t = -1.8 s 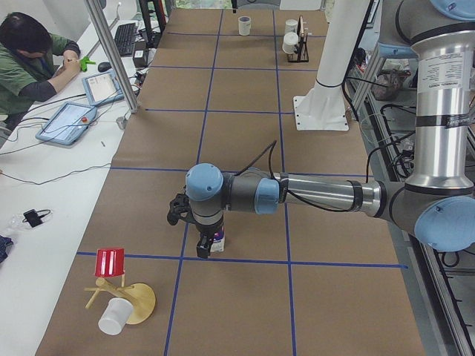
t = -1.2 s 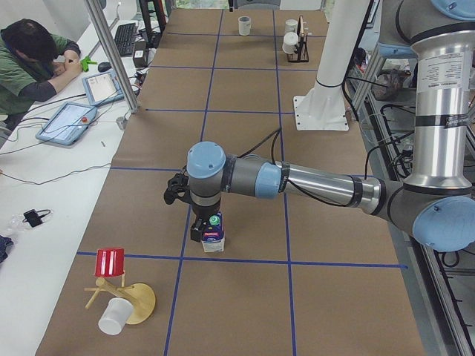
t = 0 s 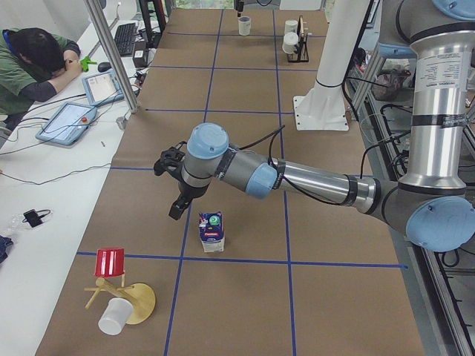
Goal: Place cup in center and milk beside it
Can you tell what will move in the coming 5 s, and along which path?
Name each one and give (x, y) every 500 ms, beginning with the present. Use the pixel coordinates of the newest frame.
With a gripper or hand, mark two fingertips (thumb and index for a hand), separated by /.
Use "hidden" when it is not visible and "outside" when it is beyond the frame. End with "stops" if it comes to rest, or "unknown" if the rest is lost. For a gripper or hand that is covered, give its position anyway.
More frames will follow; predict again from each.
white mug: (245, 26) (245, 26) (245, 26) (237, 26) (222, 30) (211, 56) (225, 80) (237, 101) (238, 103) stops
left gripper: (174, 219)/(180, 208) (173, 218)/(180, 207) (172, 217)/(179, 206) (173, 218)/(179, 207) (174, 220)/(181, 209) (177, 223)/(183, 212) (177, 226)/(184, 214) stops
right gripper: (239, 17)/(239, 14) (242, 21)/(242, 17) (244, 24)/(244, 21) (238, 26)/(238, 22) (224, 29)/(224, 25) (211, 54)/(211, 50) (223, 79)/(223, 75) (231, 98)/(232, 94) (219, 86)/(219, 81) (206, 73)/(207, 68) (194, 62)/(195, 57)
hand on the left: (76, 62)/(80, 62) (76, 62)/(80, 62) (76, 62)/(80, 62) (76, 62)/(80, 62) (76, 62)/(80, 62) (76, 61)/(80, 62) (72, 55)/(77, 57) (66, 50)/(72, 52) (49, 45)/(50, 48) (32, 41)/(28, 43) (16, 37)/(8, 39)
hand on the right: (65, 62)/(62, 69) (65, 62)/(62, 69) (65, 62)/(62, 69) (65, 62)/(62, 69) (65, 62)/(62, 69) (65, 62)/(63, 69) (65, 63)/(63, 71) (65, 64)/(62, 73) (61, 65)/(59, 74) (57, 66)/(56, 75) (53, 67)/(53, 76)

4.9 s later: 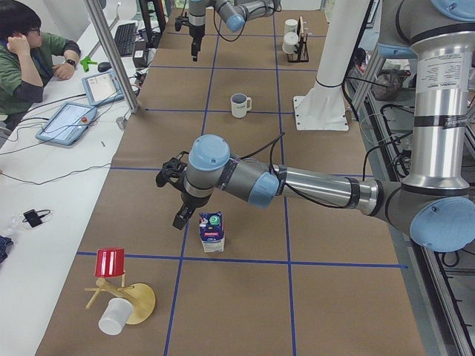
blue and white milk carton: (212, 231) (212, 231) (212, 231) (212, 231) (212, 231) (212, 226) (212, 221) (212, 215) (210, 178) (218, 151) (229, 129)
left gripper: (177, 228)/(184, 217) (185, 231)/(191, 219) (194, 233)/(198, 221) (202, 236)/(205, 224) (212, 236)/(211, 225) (214, 230)/(212, 220) (213, 223)/(212, 214) (213, 217)/(212, 208) (211, 177)/(210, 170) (219, 148)/(218, 142) (230, 125)/(229, 119)

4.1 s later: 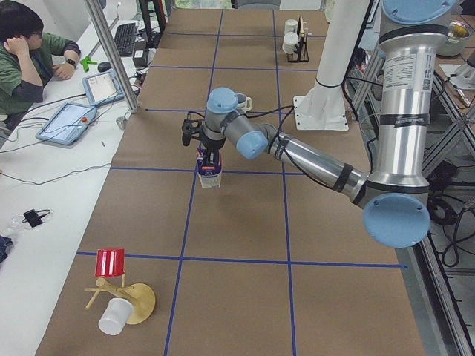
blue and white milk carton: (209, 167) (220, 146) (231, 124) (240, 108) stops
left gripper: (211, 165)/(209, 159) (222, 142)/(220, 136) (232, 119)/(231, 113) (238, 103)/(237, 97) (228, 106)/(228, 101) (217, 110)/(218, 104) (201, 165)/(204, 159) (183, 234)/(189, 229) (180, 267)/(186, 260) (186, 274)/(192, 264) (193, 281)/(198, 269)
hand on the left: (13, 40)/(4, 42) (13, 40)/(4, 42) (13, 40)/(4, 42) (13, 40)/(4, 42) (14, 40)/(6, 42) (15, 40)/(7, 42) (32, 50)/(29, 52) (54, 62)/(56, 64) (63, 67)/(67, 70) stops
hand on the right: (53, 67)/(53, 76) (53, 67)/(53, 76) (53, 67)/(53, 76) (53, 67)/(53, 76) (53, 67)/(53, 76) (53, 67)/(53, 76) (57, 67)/(59, 75) (64, 66)/(65, 74) stops

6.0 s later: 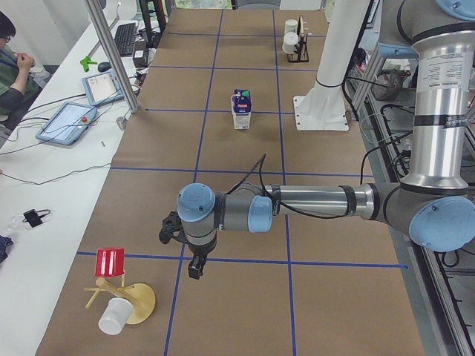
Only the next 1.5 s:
hand on the left: (26, 57)/(32, 59) (19, 52)/(25, 54) (12, 47)/(18, 48) (5, 42)/(11, 42)
hand on the right: (21, 56)/(27, 56) (17, 52)/(23, 53) (14, 49)/(19, 50) (10, 45)/(14, 47)

